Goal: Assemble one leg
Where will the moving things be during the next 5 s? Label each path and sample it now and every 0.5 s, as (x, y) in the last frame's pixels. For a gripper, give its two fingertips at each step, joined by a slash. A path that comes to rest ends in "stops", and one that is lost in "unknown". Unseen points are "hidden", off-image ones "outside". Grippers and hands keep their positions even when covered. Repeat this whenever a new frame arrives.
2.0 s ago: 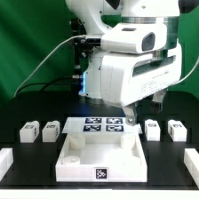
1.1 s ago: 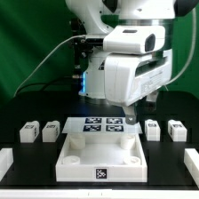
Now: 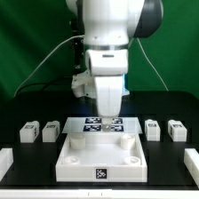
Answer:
white square tabletop: (102, 158) (102, 158) (102, 159) (102, 160) (110, 162) (130, 167) (150, 172) stops
gripper: (104, 131)/(102, 120) (101, 148)/(101, 134) (100, 143)/(100, 139) (100, 141)/(100, 140) (115, 146)/(115, 145) (140, 154)/(140, 153) (141, 154)/(141, 153) (142, 161)/(139, 147) (141, 162)/(138, 146) (141, 149)/(143, 136) (168, 130)/(187, 121)

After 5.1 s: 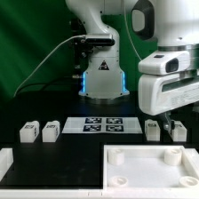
white table leg with tags: (178, 131) (178, 131) (178, 131) (178, 131) (178, 131) (178, 131) (179, 131) (181, 131) (182, 131) (185, 120) (190, 93)
gripper: (172, 129)/(194, 121) (170, 127)/outside (175, 125)/outside (169, 129)/(196, 129) (171, 127)/(197, 128) (173, 128)/outside (169, 130)/(195, 131) (176, 130)/(187, 131) (176, 130)/(187, 131) (176, 120)/(189, 120) (184, 86)/(197, 86)

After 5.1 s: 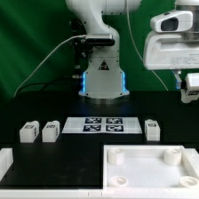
white table leg with tags: (192, 87) (197, 88) hidden hidden hidden (190, 128) (189, 148) (194, 153) (191, 155) (191, 158) (191, 162)
gripper: (186, 87)/outside (195, 85)/outside outside (188, 81)/outside (177, 87)/(197, 85) (181, 128)/outside (179, 147)/(197, 145) (187, 153)/outside (182, 154)/(197, 152) (182, 162)/(197, 160) (181, 162)/(197, 160)

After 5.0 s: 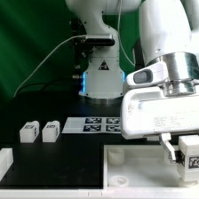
gripper: (181, 162)/(197, 160) (176, 163)/outside (169, 165)/outside (169, 165)/outside (174, 133)/outside (167, 131)/outside (167, 137)/outside (171, 146)/outside (178, 145)/(197, 143) (181, 143)/(197, 147) (186, 142)/(197, 150)

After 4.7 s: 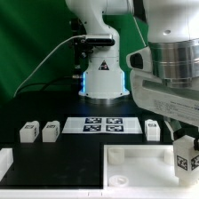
white table leg with tags: (187, 162) (192, 163) (187, 162) (187, 163) (189, 163) (192, 163) stops
gripper: (183, 142)/(197, 148) (196, 142)/outside (197, 140)/outside (179, 144)/outside (172, 150)/outside (182, 150)/outside (184, 148)/(189, 155) (185, 146)/(196, 158) (177, 147)/outside (177, 154)/outside (184, 153)/outside

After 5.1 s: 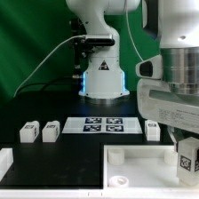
gripper: (185, 154)/outside (193, 155)/outside (183, 153)/outside (172, 155)/outside (171, 158)/outside (179, 156)/(197, 160) (183, 153)/(189, 161) (184, 150)/(191, 164) (175, 150)/outside (166, 155)/outside (169, 157)/(197, 158)

